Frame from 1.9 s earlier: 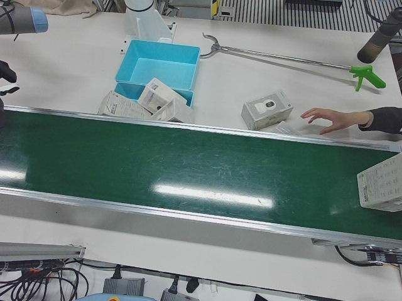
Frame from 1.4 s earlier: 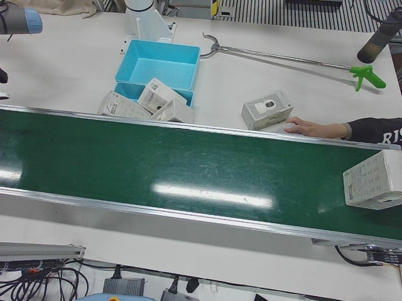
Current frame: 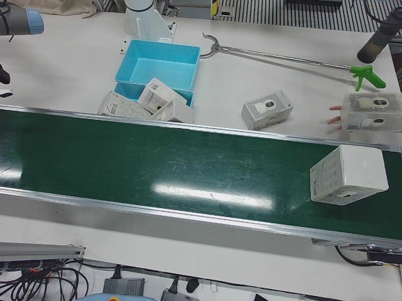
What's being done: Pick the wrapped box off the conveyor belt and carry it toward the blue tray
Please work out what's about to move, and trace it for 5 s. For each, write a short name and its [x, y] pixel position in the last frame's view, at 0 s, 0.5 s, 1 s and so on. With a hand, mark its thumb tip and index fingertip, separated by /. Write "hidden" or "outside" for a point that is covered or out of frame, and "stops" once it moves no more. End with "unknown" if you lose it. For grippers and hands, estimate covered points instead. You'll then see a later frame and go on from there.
white wrapped box: [348, 175] [336, 174] [316, 171] [296, 169] [278, 167] [264, 166] [247, 163] [232, 161] [216, 159] [198, 158] [180, 156]
white wrapped box: [374, 112] hidden hidden hidden [340, 111] stops
left robot hand: [8, 81]/[12, 93] [9, 82]/[14, 93] [9, 81]/[15, 93] [10, 81]/[16, 93] [11, 81]/[17, 93] [12, 81]/[19, 94] [13, 82]/[19, 98] [8, 83]/[14, 99] [4, 84]/[9, 100] [3, 85]/[6, 102] [2, 86]/[5, 104]
human hand on the right: [339, 128]/[327, 122] [381, 143]/[353, 142] [372, 134]/[354, 127] [363, 124]/[355, 112] [357, 117]/[356, 101] stops

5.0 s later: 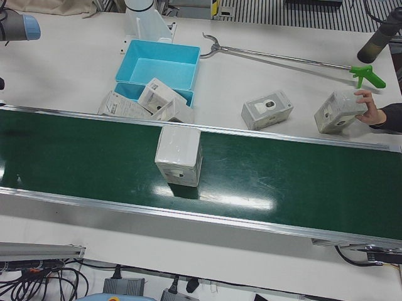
white wrapped box: [179, 156] [164, 154] [149, 152] [135, 151] [121, 149] [107, 148] [94, 146] [80, 144] [67, 142] [54, 141] [41, 139]
left robot hand: [2, 87]/[4, 104] [4, 88]/[7, 107] [6, 90]/[10, 110] stops

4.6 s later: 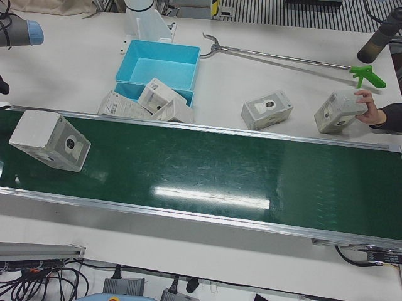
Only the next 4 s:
white wrapped box: [50, 140] [38, 139] [25, 137] [14, 136] [7, 135] [23, 119] [49, 97] [89, 83] [112, 78]
left robot hand: [6, 91]/[11, 107] [7, 92]/[10, 109] [7, 92]/[10, 111] [7, 93]/[9, 113] [8, 93]/[6, 118] [17, 84]/[17, 112] [29, 71]/[35, 102] [67, 65]/[76, 93] [91, 64]/[102, 88]

